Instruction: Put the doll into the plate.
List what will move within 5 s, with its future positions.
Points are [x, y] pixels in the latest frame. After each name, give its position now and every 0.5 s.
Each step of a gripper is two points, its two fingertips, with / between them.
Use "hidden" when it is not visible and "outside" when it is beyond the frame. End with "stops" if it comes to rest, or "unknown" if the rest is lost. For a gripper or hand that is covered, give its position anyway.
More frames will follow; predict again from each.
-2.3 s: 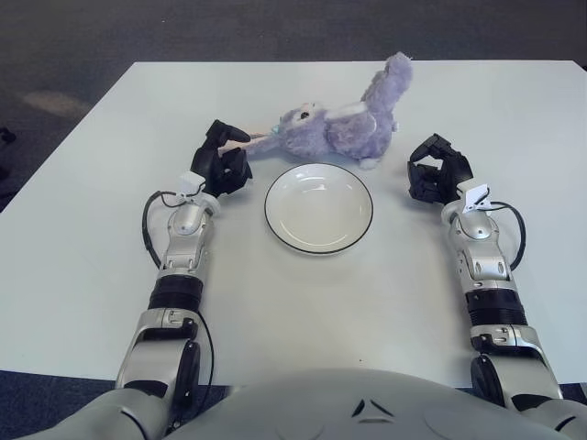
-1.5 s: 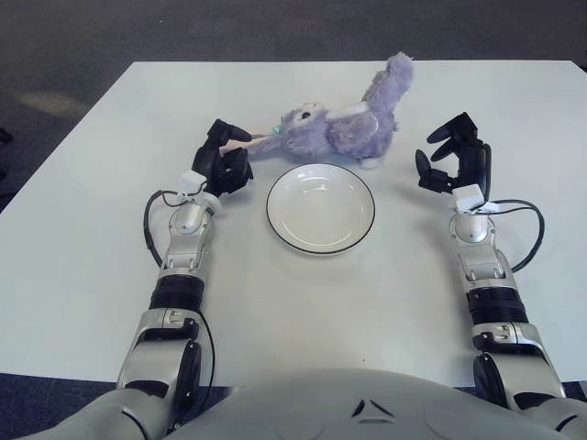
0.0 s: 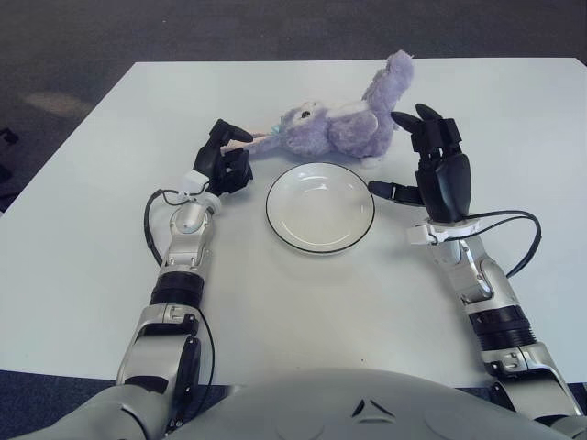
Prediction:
purple plush rabbit doll: [338, 125] [336, 124] [335, 124] [334, 123] [331, 123] [330, 122] [329, 122] [327, 122] [324, 122] [322, 120] [320, 119]
left gripper: [247, 150]/[252, 139] [247, 150]/[252, 139] [251, 150]/[255, 138] [255, 151]/[257, 139] [256, 151]/[259, 139] [257, 151]/[260, 139] [258, 152]/[261, 139] [259, 152]/[261, 139] [260, 151]/[262, 139] [262, 152]/[265, 140] [265, 152]/[267, 140]
right gripper: [369, 186]/[392, 114] [363, 184]/[371, 110] [361, 168]/[360, 92] [362, 157]/[358, 83] [361, 147]/[355, 77] [354, 143]/[349, 79] [350, 140]/[346, 82] [346, 140]/[341, 85] [340, 143]/[334, 90] [336, 142]/[330, 93] [336, 141]/[332, 97]

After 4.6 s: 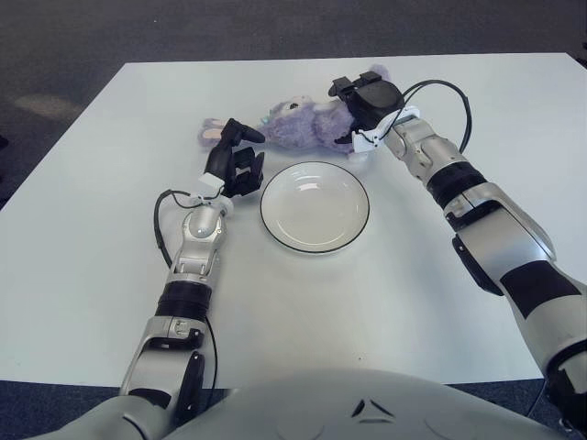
purple plush rabbit doll: [321, 120] [320, 119] [323, 116] [327, 112] [331, 111] [336, 110] [340, 109] [346, 107] [352, 101] [358, 95] [362, 87]
right gripper: [335, 141]/[329, 93] [336, 141]/[333, 98] [340, 140]/[341, 102] [346, 136]/[350, 105] [350, 136]/[355, 106] [356, 137]/[360, 106] [363, 139]/[365, 106] [371, 139]/[371, 104] [383, 131]/[378, 92] [394, 123]/[386, 81] [406, 115]/[392, 67]

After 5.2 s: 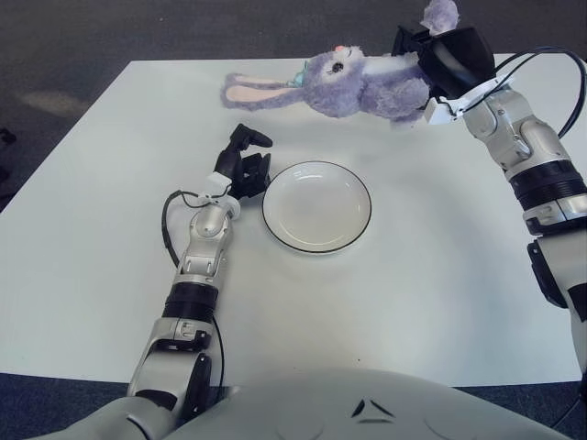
purple plush rabbit doll: [362, 82] [357, 73] [341, 82] [336, 83] [330, 84] [320, 91] [313, 96] [303, 116] [296, 137] [291, 160] [286, 183]
left gripper: [270, 154]/[272, 144] [271, 154]/[273, 145] [257, 147]/[258, 140] [254, 142]/[254, 137] [249, 138]/[249, 133] [246, 136]/[246, 131] [242, 135]/[243, 130] stops
right gripper: [411, 109]/[393, 59] [415, 103]/[389, 49] [409, 114]/[377, 56] [408, 119]/[376, 57] [406, 126]/[376, 60] [401, 135]/[370, 67] [396, 142]/[364, 74] [390, 158]/[356, 93] [384, 172]/[349, 114] [379, 187]/[342, 133] [374, 201]/[335, 152]

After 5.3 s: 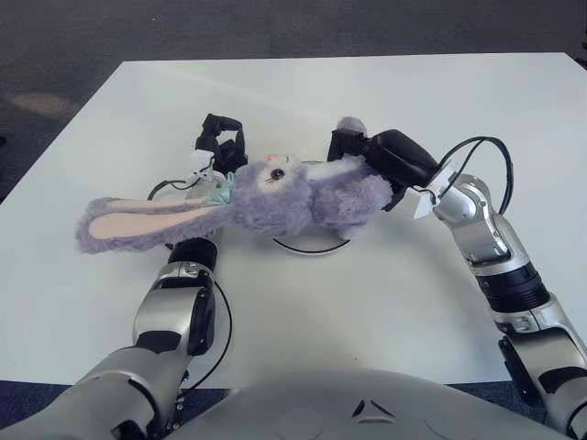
purple plush rabbit doll: [283, 197] [282, 203] [283, 207] [291, 214] [307, 220] [315, 221] [316, 219] [316, 216] stops
white plate with dark rim: [312, 207] [314, 209] [316, 210] [324, 215] [340, 223] [344, 225] stops
right gripper: [371, 210]/[330, 163] [370, 214]/[328, 170] [371, 216]/[327, 172] [380, 222]/[334, 177] [399, 228]/[349, 182] [411, 228]/[358, 182] [409, 229]/[358, 179] [405, 231]/[356, 176] [403, 233]/[354, 171] [406, 232]/[356, 155] [410, 232]/[357, 140]

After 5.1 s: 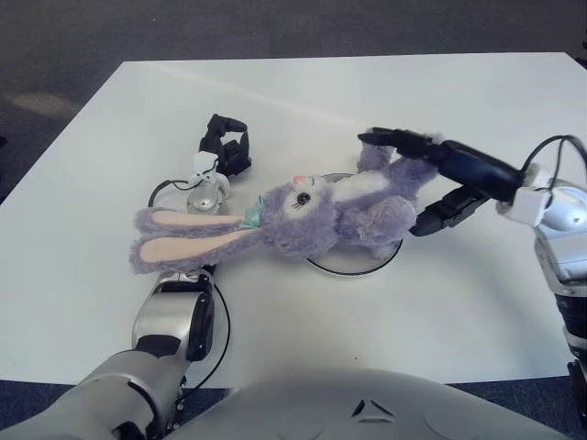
left gripper: [246, 132]/[247, 128] [245, 133]/[245, 129] [246, 133]/[245, 129] [245, 133]/[245, 129] [243, 133]/[243, 129] [241, 132]/[241, 129] [239, 133]/[239, 129] [235, 134]/[235, 130] stops
right gripper: [411, 232]/[358, 137] [437, 207]/[386, 110] [445, 188]/[405, 94] [449, 152]/[432, 72] [462, 128]/[443, 79] [481, 143]/[453, 92] [455, 156]/[439, 117] [440, 156]/[436, 135] [445, 132]/[450, 124] [447, 124]/[455, 117] [415, 157]/[432, 121]

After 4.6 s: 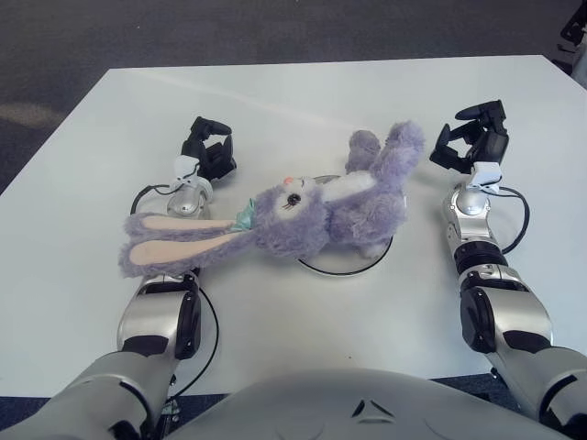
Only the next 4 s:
right gripper: [447, 124]/[455, 116] [410, 162]/[428, 123] [414, 154]/[425, 133] [419, 144]/[424, 134] stops

